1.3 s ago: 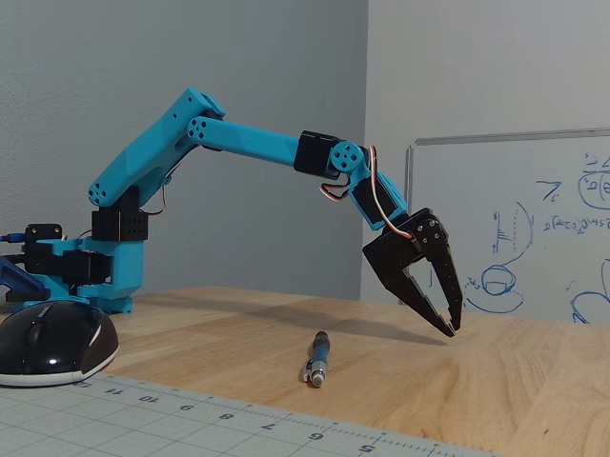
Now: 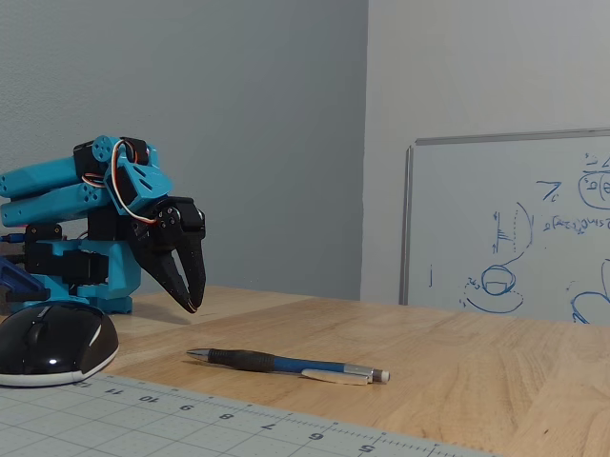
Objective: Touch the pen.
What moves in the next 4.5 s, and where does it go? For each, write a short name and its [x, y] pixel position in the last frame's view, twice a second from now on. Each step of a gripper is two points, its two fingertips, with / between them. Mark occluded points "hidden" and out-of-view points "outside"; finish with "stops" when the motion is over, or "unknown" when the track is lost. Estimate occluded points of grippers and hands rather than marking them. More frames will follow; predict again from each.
blue pen with black grip: [290, 366] [290, 366] [290, 366] [290, 366] [290, 366] [286, 363] [281, 360] [275, 356] stops
gripper: [197, 311]/[197, 311] [217, 302]/[217, 302] [231, 287]/[231, 287] [256, 311]/[256, 311] [269, 328]/[269, 328] [250, 338]/[250, 338] [245, 355]/[245, 355] stops

